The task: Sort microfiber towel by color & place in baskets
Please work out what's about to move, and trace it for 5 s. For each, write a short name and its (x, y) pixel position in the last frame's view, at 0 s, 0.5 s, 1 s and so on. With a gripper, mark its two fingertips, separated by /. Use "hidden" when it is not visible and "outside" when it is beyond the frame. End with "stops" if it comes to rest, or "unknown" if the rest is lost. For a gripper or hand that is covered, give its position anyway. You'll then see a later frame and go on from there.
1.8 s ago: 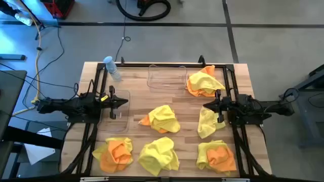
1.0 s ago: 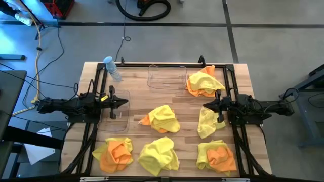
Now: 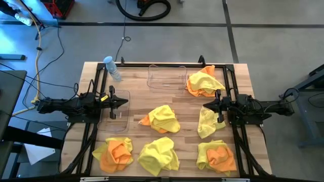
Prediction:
yellow microfiber towel: (165, 119) (165, 119) (165, 119) (165, 119) (165, 119) (165, 119) (165, 119) (166, 119) (149, 110) (132, 101) (116, 93)
robot's left gripper: (128, 101)/(128, 101) (128, 101)/(128, 101) (129, 98)/(129, 103) (131, 90)/(133, 95) (156, 94)/(157, 100) (166, 108)/(166, 113) (164, 112)/(164, 115) (167, 109)/(167, 109) (156, 93)/(156, 93) (126, 86)/(126, 86) (108, 86)/(108, 86)

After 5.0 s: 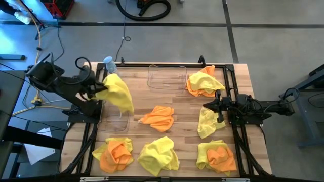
yellow microfiber towel: (116, 93) (110, 95) (109, 98) (114, 105) (118, 108) stops
robot's left gripper: (108, 86)/(108, 86) (103, 90)/(103, 90) (102, 92)/(102, 92) (108, 102)/(108, 102) (114, 107)/(114, 107) (123, 105)/(123, 105) (123, 106)/(123, 106) (114, 104)/(115, 108) (115, 100)/(117, 104) (119, 104)/(121, 108) (114, 107)/(116, 111)

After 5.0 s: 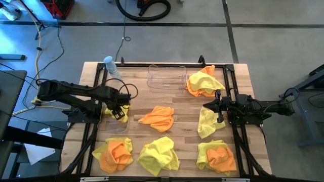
robot's left gripper: (114, 107)/(116, 111) (114, 102)/(117, 105) (113, 107)/(116, 109) (112, 101)/(116, 104) (115, 101)/(117, 105) (124, 109)/(124, 113) (130, 117)/(130, 122) (133, 118)/(132, 122) stops
robot's right gripper: (203, 105)/(203, 105) (203, 105)/(203, 105) (203, 105)/(203, 105) (203, 105)/(203, 105) (203, 105)/(203, 105) (203, 105)/(203, 105) (202, 104)/(202, 104) (185, 105)/(185, 105) (163, 112)/(163, 109) (162, 121)/(160, 113) (164, 119)/(164, 116)

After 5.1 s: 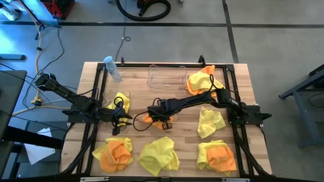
orange microfiber towel: (158, 119) (159, 96) (162, 77) (167, 80) stops
robot's left gripper: (132, 119)/(132, 124) (132, 119)/(132, 124) (133, 119)/(132, 124) (133, 118)/(133, 123) (133, 118)/(133, 123) (133, 118)/(133, 123) (133, 118)/(133, 123) (135, 115)/(135, 120) (134, 116)/(135, 121) (120, 137)/(122, 140) (112, 144)/(114, 146)
robot's right gripper: (164, 117)/(164, 116) (163, 101)/(163, 101) (169, 73)/(169, 73) (170, 80)/(170, 80) (170, 83)/(171, 79) (170, 80)/(172, 76) (179, 82)/(179, 82) (191, 101)/(191, 101) (191, 114)/(191, 114) stops

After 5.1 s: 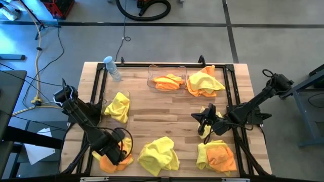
orange microfiber towel: (115, 157) (115, 157) (114, 157) (120, 153) (152, 106) (164, 71) (165, 75) (167, 78) stops
robot's left gripper: (112, 145)/(115, 147) (111, 146)/(113, 148) (108, 150)/(108, 150) (120, 138)/(120, 138) (144, 98)/(144, 98) (159, 61)/(159, 61) (171, 67)/(171, 67) (170, 78)/(170, 79) (169, 81)/(172, 84) (168, 68)/(172, 71) (165, 74)/(169, 76)

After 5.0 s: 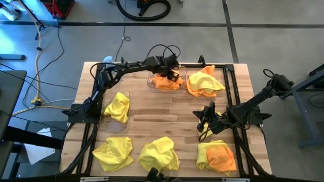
yellow microfiber towel: (210, 122) (210, 122) (210, 122) (210, 122) (210, 122) (210, 122) (210, 122) (210, 123) (189, 116) (168, 111) (161, 112)
robot's left gripper: (165, 74)/(169, 76) (166, 78)/(170, 81) (166, 75)/(169, 79) (170, 103)/(170, 109) (154, 119)/(154, 125) (141, 118)/(141, 124) (140, 116)/(140, 122) (141, 116)/(141, 122) (147, 114)/(147, 120) (156, 110)/(156, 116) (164, 109)/(164, 114)
robot's right gripper: (193, 112)/(193, 112) (193, 113)/(193, 113) (193, 113)/(193, 113) (193, 114)/(193, 114) (192, 113)/(192, 113) (186, 108)/(188, 104) (202, 114)/(208, 110) (209, 121)/(214, 119) (191, 113)/(192, 113) (167, 108)/(167, 107) (163, 109)/(163, 109)

